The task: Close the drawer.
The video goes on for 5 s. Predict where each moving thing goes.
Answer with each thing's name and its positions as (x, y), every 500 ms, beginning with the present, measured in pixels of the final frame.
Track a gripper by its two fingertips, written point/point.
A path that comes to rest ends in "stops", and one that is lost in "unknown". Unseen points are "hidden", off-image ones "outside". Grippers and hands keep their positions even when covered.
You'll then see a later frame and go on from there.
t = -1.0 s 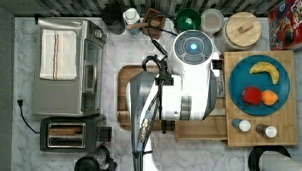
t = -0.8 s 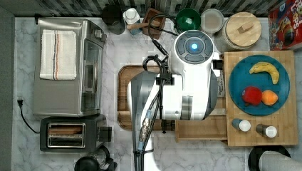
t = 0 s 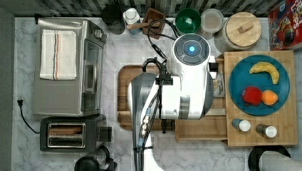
wooden drawer with black handle: (203, 100) (203, 100) (203, 100) (203, 100) (204, 100) (206, 100) (210, 100) (222, 100) (240, 100) (248, 100) (249, 100)
gripper: (180, 87)/(169, 77) (164, 87)/(146, 75) (139, 92)/(132, 90) (142, 100)/(138, 99) (155, 102)/(151, 102) (165, 103)/(161, 103) (169, 98)/(166, 99) (181, 97)/(178, 98) (201, 94)/(198, 94) (213, 94)/(209, 94) (213, 94)/(209, 94)

